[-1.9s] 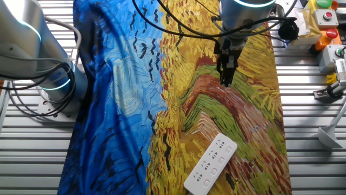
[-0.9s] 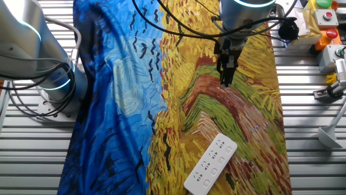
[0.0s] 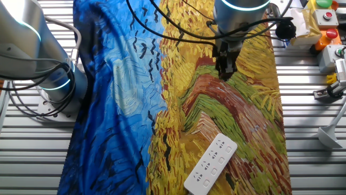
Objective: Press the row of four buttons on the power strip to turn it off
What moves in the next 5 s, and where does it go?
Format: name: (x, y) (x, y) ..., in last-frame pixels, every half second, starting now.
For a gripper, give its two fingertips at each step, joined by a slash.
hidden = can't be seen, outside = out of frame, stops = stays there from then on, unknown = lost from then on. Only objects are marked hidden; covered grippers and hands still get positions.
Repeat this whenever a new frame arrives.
gripper: (218, 61)/(222, 79) (220, 69)/(221, 72) (220, 70)/(220, 70) (220, 70)/(220, 70) (220, 72)/(220, 72) (221, 85)/(221, 85) (223, 110)/(223, 110) (221, 114)/(221, 114) (221, 114)/(221, 114) (210, 135)/(212, 137) (200, 149)/(212, 157)

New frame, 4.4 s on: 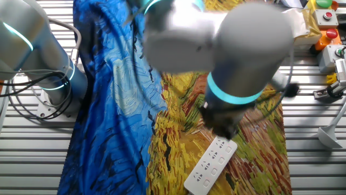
gripper: (214, 127)/(215, 128) (202, 147)/(212, 154) (198, 147)/(214, 159) (187, 145)/(207, 162) (185, 156)/(205, 172) (185, 164)/(206, 180) (186, 165)/(207, 180) (186, 166)/(207, 181) (186, 166)/(207, 180) (185, 166)/(207, 180) (185, 168)/(206, 183)

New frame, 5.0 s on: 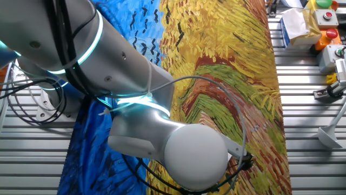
gripper: (185, 168)/(206, 183) (187, 169)/(209, 183) (192, 159)/(214, 173) (193, 157)/(215, 171) (192, 157)/(214, 171) (192, 157)/(213, 170) (191, 158)/(213, 171) (193, 159)/(215, 172) (196, 153)/(219, 166) (203, 147)/(225, 160) (202, 148)/(223, 161)

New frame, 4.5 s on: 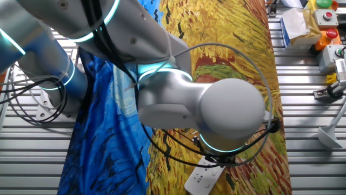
gripper: (203, 147)/(225, 160) (202, 148)/(223, 161) (200, 147)/(221, 160) (199, 147)/(221, 160) (200, 147)/(221, 160) (203, 140)/(224, 153) (207, 136)/(229, 149) stops

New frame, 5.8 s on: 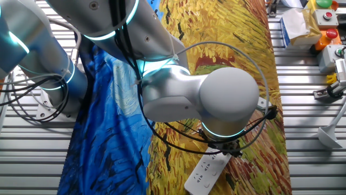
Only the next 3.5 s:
gripper: (207, 138)/(229, 151) (208, 138)/(229, 150) (208, 137)/(229, 149) (207, 137)/(228, 149) (210, 137)/(231, 149) (209, 136)/(232, 150) (211, 139)/(231, 149) (223, 121)/(235, 127)

